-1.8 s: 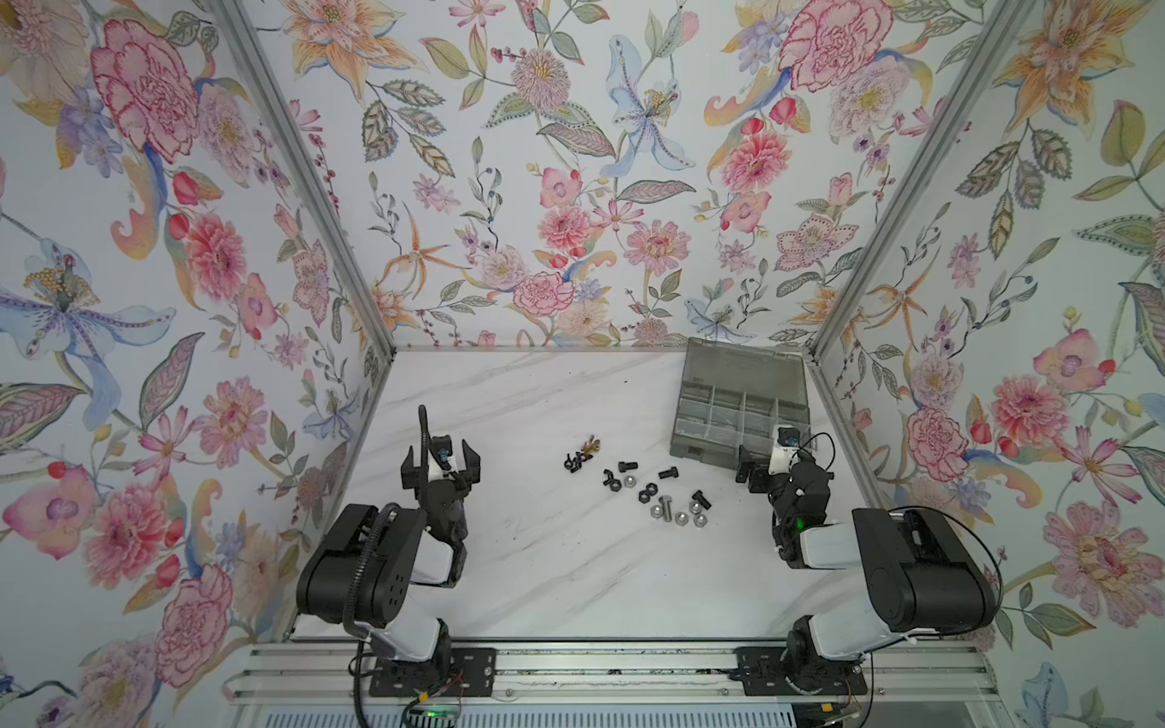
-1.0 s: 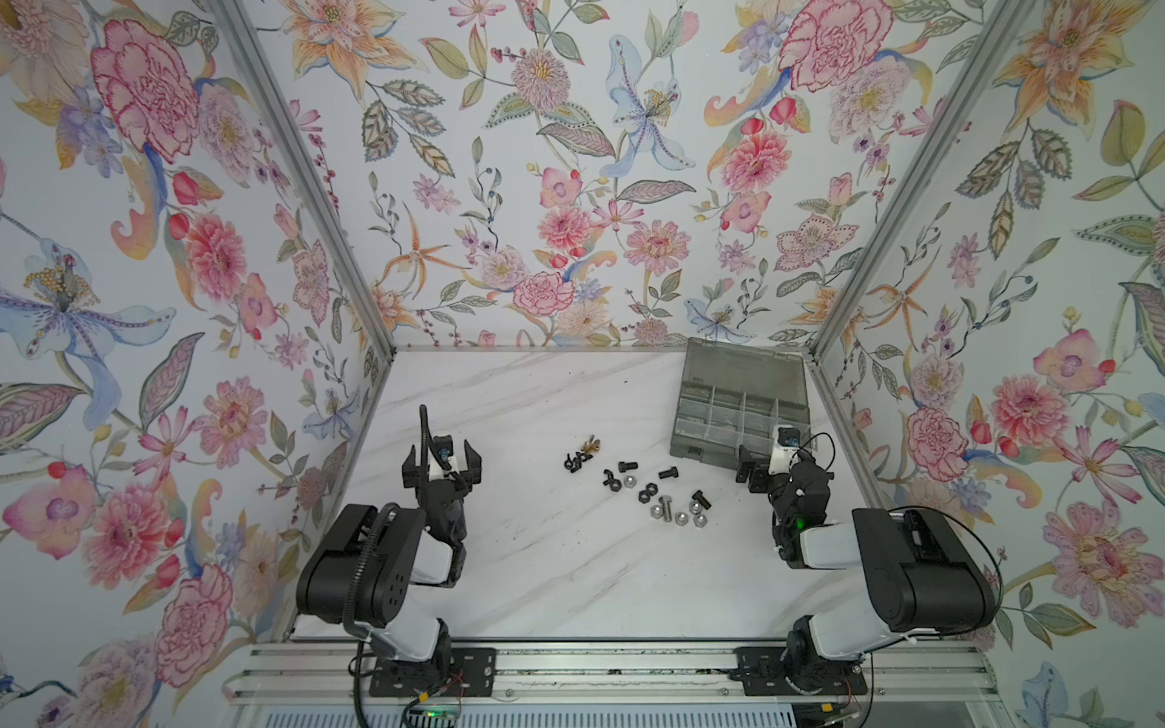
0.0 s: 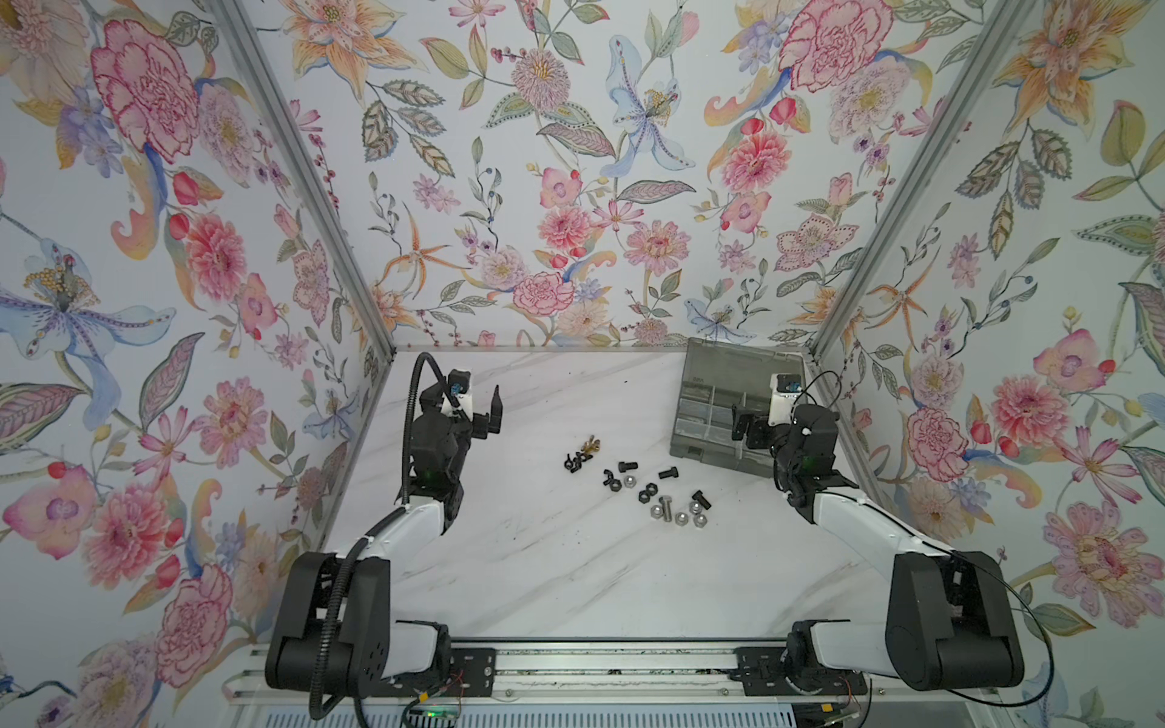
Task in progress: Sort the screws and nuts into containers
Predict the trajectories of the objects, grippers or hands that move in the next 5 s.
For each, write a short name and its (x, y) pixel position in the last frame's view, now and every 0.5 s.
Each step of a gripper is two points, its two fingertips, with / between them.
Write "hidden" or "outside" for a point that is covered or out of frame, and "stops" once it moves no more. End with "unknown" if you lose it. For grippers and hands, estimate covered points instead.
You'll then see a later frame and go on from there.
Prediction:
robot's left gripper: (449, 379)/(498, 389) (535, 378)/(571, 397) (578, 404)/(606, 426) (579, 409)/(600, 422) (579, 416)/(599, 427) (579, 425)/(597, 436) (579, 430)/(596, 440) (584, 434)/(595, 441) (588, 435)/(593, 438) (591, 435)/(593, 436) (608, 413)/(610, 415)
robot's right gripper: (734, 406)/(778, 405) (674, 429)/(714, 427) (669, 437)/(708, 437) stops

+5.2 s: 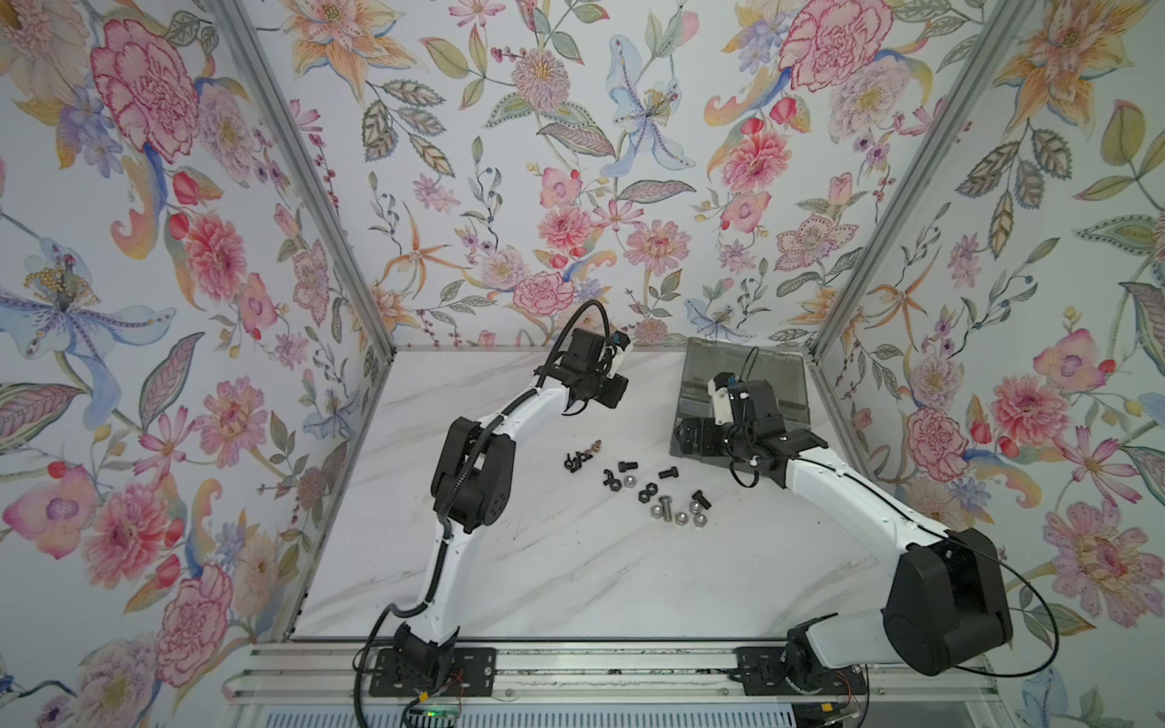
robot's left gripper: (623, 388)/(625, 389) (666, 366)/(668, 366) (711, 385)/(713, 386) (701, 398)/(703, 399) (699, 389)/(701, 389) (698, 393)/(699, 394) (695, 391)/(701, 395) (637, 376)/(647, 378) (557, 422)/(594, 421) (501, 431)/(539, 420) (498, 431)/(537, 420)
robot's right gripper: (677, 432)/(718, 432) (724, 425)/(765, 438) (729, 430)/(769, 444) (729, 432)/(769, 447) (729, 432)/(769, 447) (728, 432)/(768, 447) (727, 432)/(767, 447) (676, 415)/(715, 421) (599, 420)/(637, 421) (589, 436)/(625, 437) (580, 449)/(617, 444)

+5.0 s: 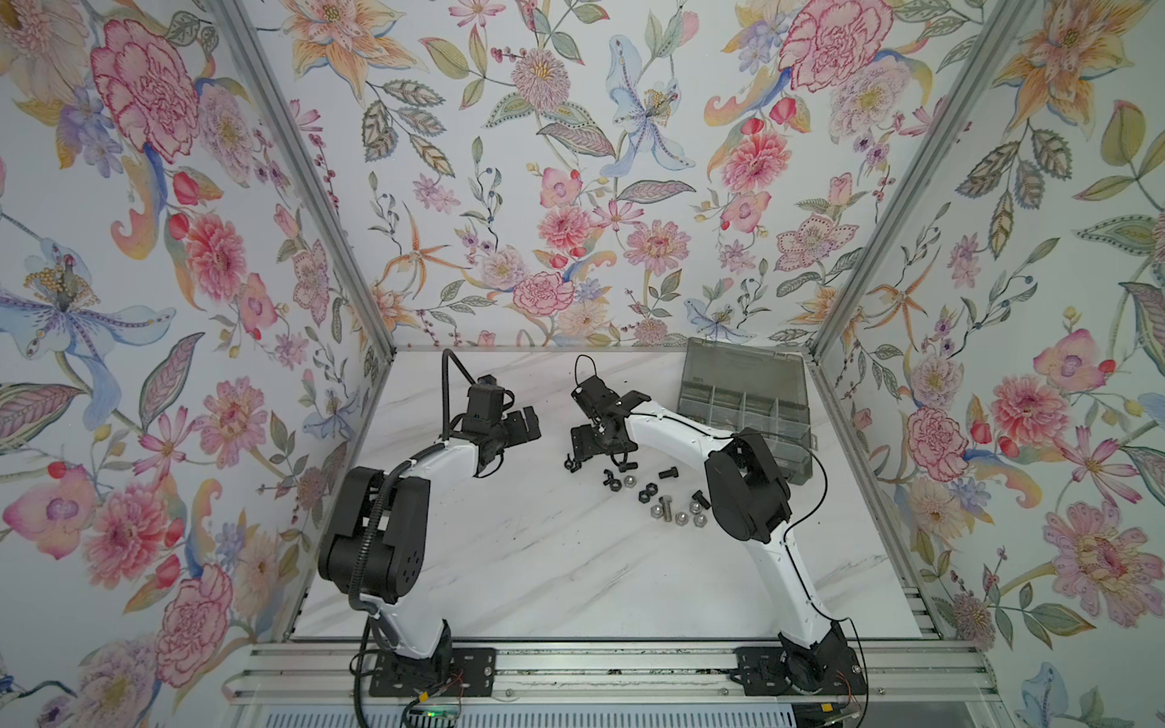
robot's left gripper: (498, 431)/(537, 420) (498, 433)/(537, 422) (500, 432)/(539, 421) (500, 433)/(539, 422) (500, 433)/(539, 422) (503, 433)/(541, 422) (504, 435)/(542, 424) (506, 435)/(544, 425) (510, 438)/(548, 428) (524, 431)/(562, 424) (531, 429)/(569, 423)
robot's right gripper: (580, 449)/(617, 444) (590, 452)/(627, 444) (609, 446)/(646, 440) (603, 437)/(633, 433) (607, 443)/(628, 439) (612, 442)/(626, 439) (611, 441)/(622, 438) (613, 438)/(615, 438) (637, 424)/(639, 424) (697, 417)/(699, 417) (699, 414)/(702, 414)

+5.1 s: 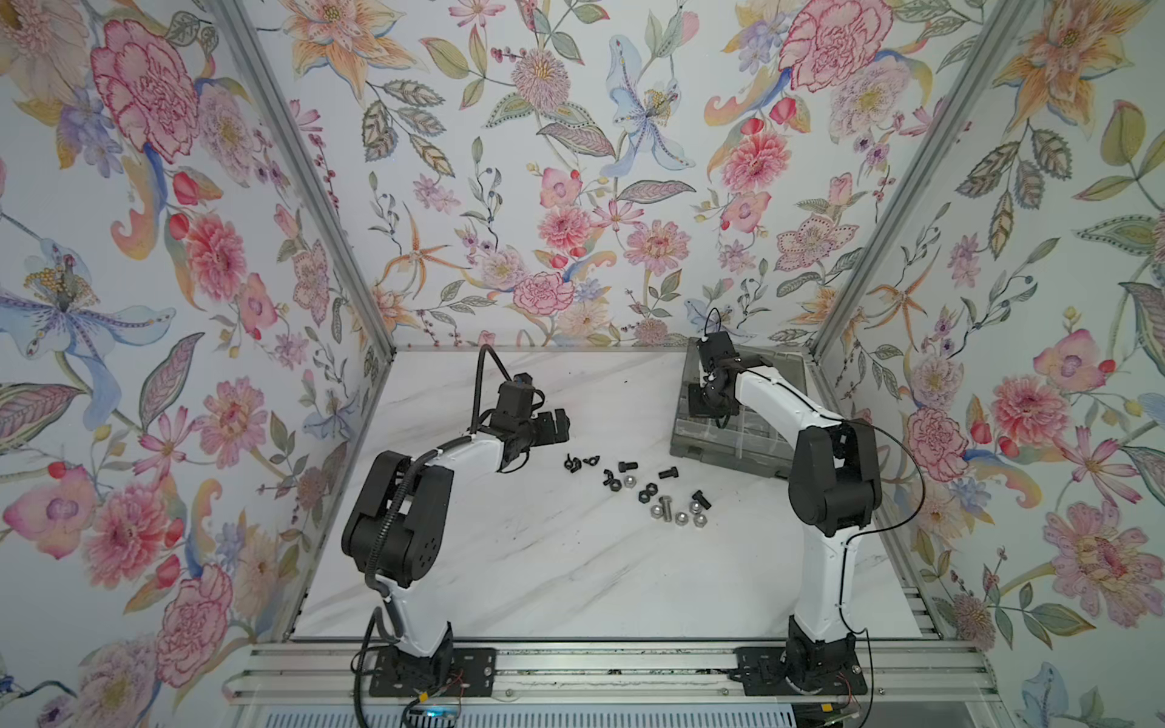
robot's left gripper: (531, 429)/(569, 423) (531, 429)/(569, 423) (533, 430)/(571, 425) (529, 446)/(563, 435) (512, 446)/(550, 437) stops
robot's right gripper: (700, 411)/(703, 411) (698, 415)/(702, 415) (686, 403)/(707, 402) (610, 421)/(629, 411) (586, 452)/(603, 441) (584, 469)/(593, 451) (595, 467)/(599, 449) (591, 463)/(593, 445) (588, 472)/(590, 455) stops

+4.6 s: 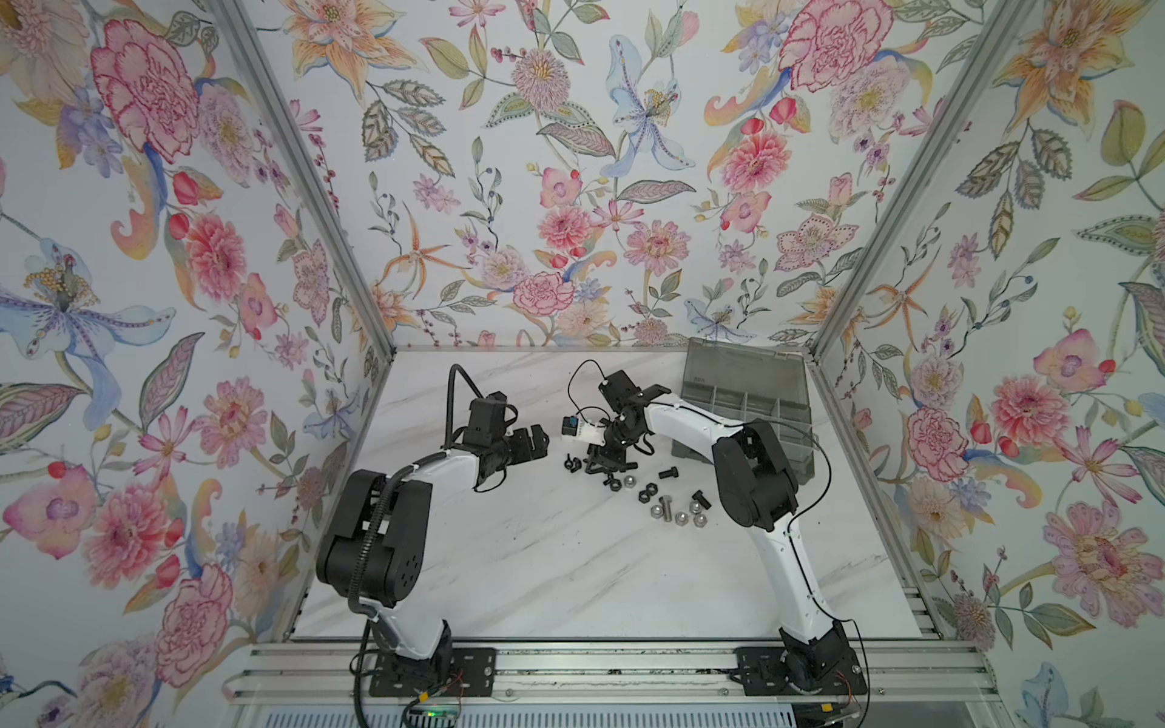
black wing nut: (592, 460) (590, 459) (593, 457) (612, 432) hidden hidden hidden hidden hidden hidden hidden
robot's right gripper: (587, 472)/(588, 455) (587, 468)/(588, 457) (588, 461)/(588, 460) (599, 437)/(600, 436) (668, 396)/(669, 396) (713, 401)/(714, 401) (725, 409)/(726, 409) (723, 411)/(734, 409) (673, 402)/(694, 396) (601, 459)/(621, 455) (597, 466)/(613, 464)

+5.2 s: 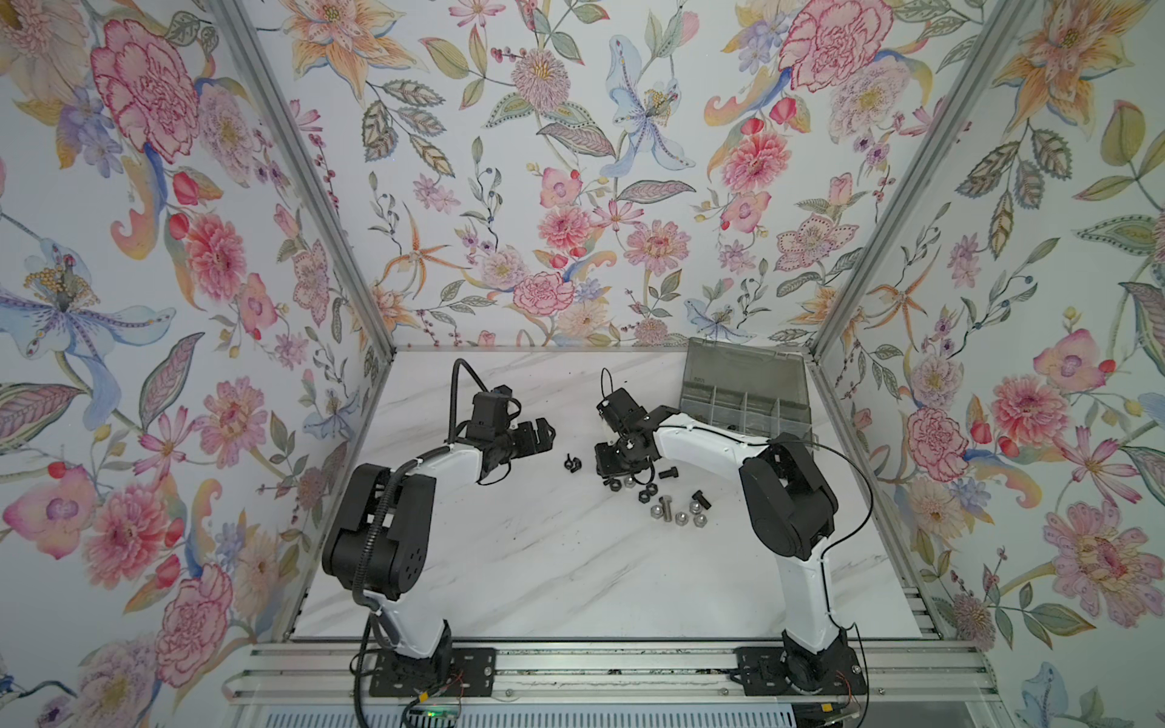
black wing nut: (608, 477) (608, 477) (607, 477) (612, 470) (650, 438) hidden hidden hidden hidden hidden hidden
robot's left gripper: (519, 443)/(555, 433) (519, 444)/(555, 434) (519, 444)/(555, 434) (518, 445)/(554, 435) (518, 445)/(554, 435) (518, 445)/(554, 435) (527, 445)/(564, 437) (528, 442)/(566, 436) (540, 443)/(579, 441) (544, 453)/(573, 452) (551, 460)/(577, 460)
robot's right gripper: (597, 471)/(612, 469) (600, 475)/(613, 473) (602, 476)/(609, 475) (606, 470)/(608, 470) (639, 434)/(641, 434) (721, 411)/(722, 412) (733, 415)/(735, 416) (728, 415)/(739, 417) (724, 403)/(739, 407) (711, 413)/(727, 416) (710, 416)/(725, 419)

